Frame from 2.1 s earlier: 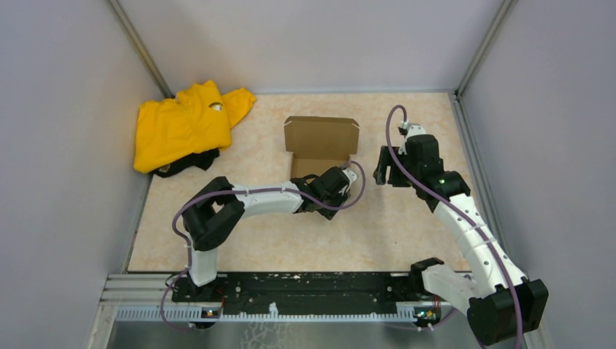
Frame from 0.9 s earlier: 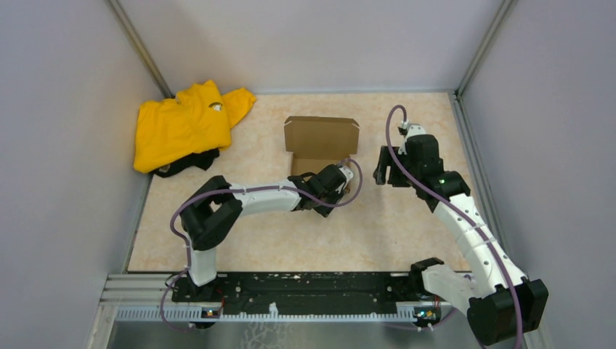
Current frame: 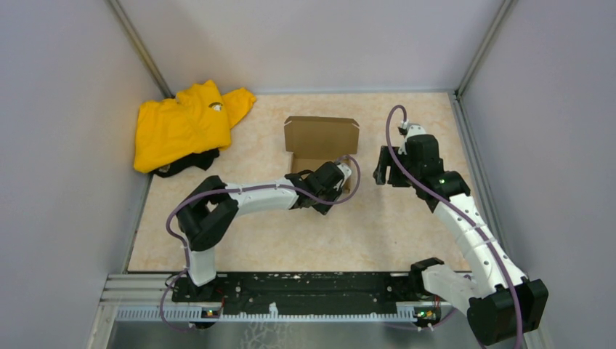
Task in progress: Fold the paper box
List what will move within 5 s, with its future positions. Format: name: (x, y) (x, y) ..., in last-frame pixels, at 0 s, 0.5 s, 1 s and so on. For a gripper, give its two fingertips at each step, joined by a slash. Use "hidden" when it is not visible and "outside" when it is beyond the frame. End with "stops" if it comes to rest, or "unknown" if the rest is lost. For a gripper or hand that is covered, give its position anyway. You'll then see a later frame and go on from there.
robot's left gripper: (319, 198)/(328, 206) (318, 198)/(327, 205) (320, 193)/(329, 201) (321, 187)/(330, 195) (315, 162)/(328, 171) (305, 153)/(323, 166) (285, 161)/(308, 173) (278, 133)/(302, 145) (261, 106)/(284, 118) (267, 125)/(284, 135) (269, 122)/(288, 135)
robot's right gripper: (375, 173)/(396, 174) (375, 173)/(395, 174) (374, 173)/(395, 174) (374, 173)/(395, 174) (374, 174)/(395, 174) (372, 176)/(393, 176) (355, 178)/(377, 177) (358, 149)/(378, 145) (359, 129)/(373, 123) (355, 134)/(364, 129) (355, 129)/(361, 125)

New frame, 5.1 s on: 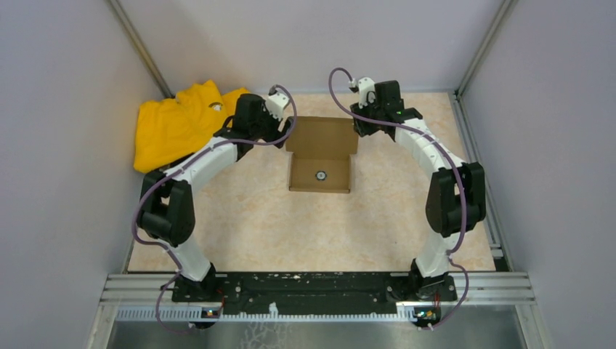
robot's left gripper: (269, 121)/(288, 134) (273, 112)/(287, 123) (277, 115)/(289, 125) (277, 116)/(288, 124) (279, 117)/(288, 125) (279, 119)/(287, 125) (283, 119)/(287, 123) (285, 121)/(288, 123) stops

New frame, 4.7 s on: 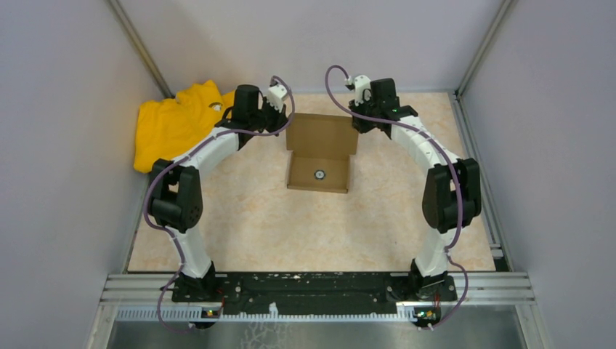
brown cardboard box: (321, 153) (321, 152) (321, 151) (323, 151) (325, 151) (327, 153) (328, 154) (330, 157) (331, 159) stops
robot's left gripper: (289, 122)/(289, 122) (290, 122)/(290, 122) (290, 123)/(290, 123) (292, 125)/(292, 125) (294, 127)/(294, 127) (296, 128)/(296, 128) (300, 129)/(300, 129) (300, 135)/(300, 135) (301, 134)/(301, 134) (303, 137)/(303, 137) (303, 142)/(303, 142)
robot's right gripper: (352, 125)/(353, 125) (351, 125)/(352, 125) (351, 124)/(352, 123) (353, 123)/(353, 122) (354, 121)/(355, 121) (355, 122)/(355, 122) (359, 125)/(359, 125) (358, 127)/(359, 127) (359, 130)/(360, 130) (361, 133)/(361, 133) (360, 136)/(361, 136)

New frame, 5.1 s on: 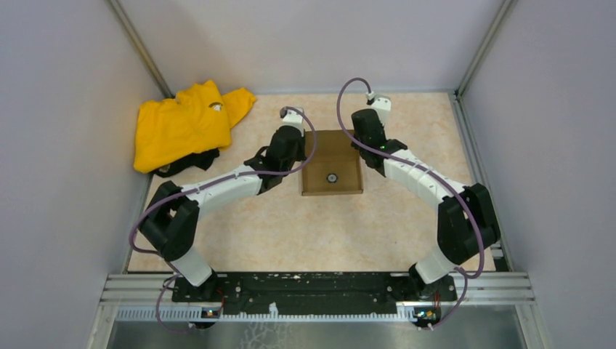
brown cardboard box: (332, 163) (331, 165) (329, 168) (328, 171) stops
robot's left gripper: (302, 142)/(302, 142) (302, 147)/(302, 147) (302, 154)/(302, 154) (301, 165)/(301, 165) (299, 177)/(299, 177) (296, 185)/(300, 186) (290, 189)/(298, 191) (288, 168)/(288, 168) (306, 165)/(306, 165) (309, 182)/(309, 182) (299, 172)/(307, 173)
robot's right gripper: (360, 136)/(360, 136) (360, 140)/(360, 140) (358, 147)/(359, 148) (358, 159)/(358, 159) (357, 173)/(357, 173) (353, 184)/(356, 184) (356, 181)/(365, 182) (360, 158)/(367, 159) (346, 169)/(350, 169) (347, 183)/(350, 183) (344, 177)/(352, 177)

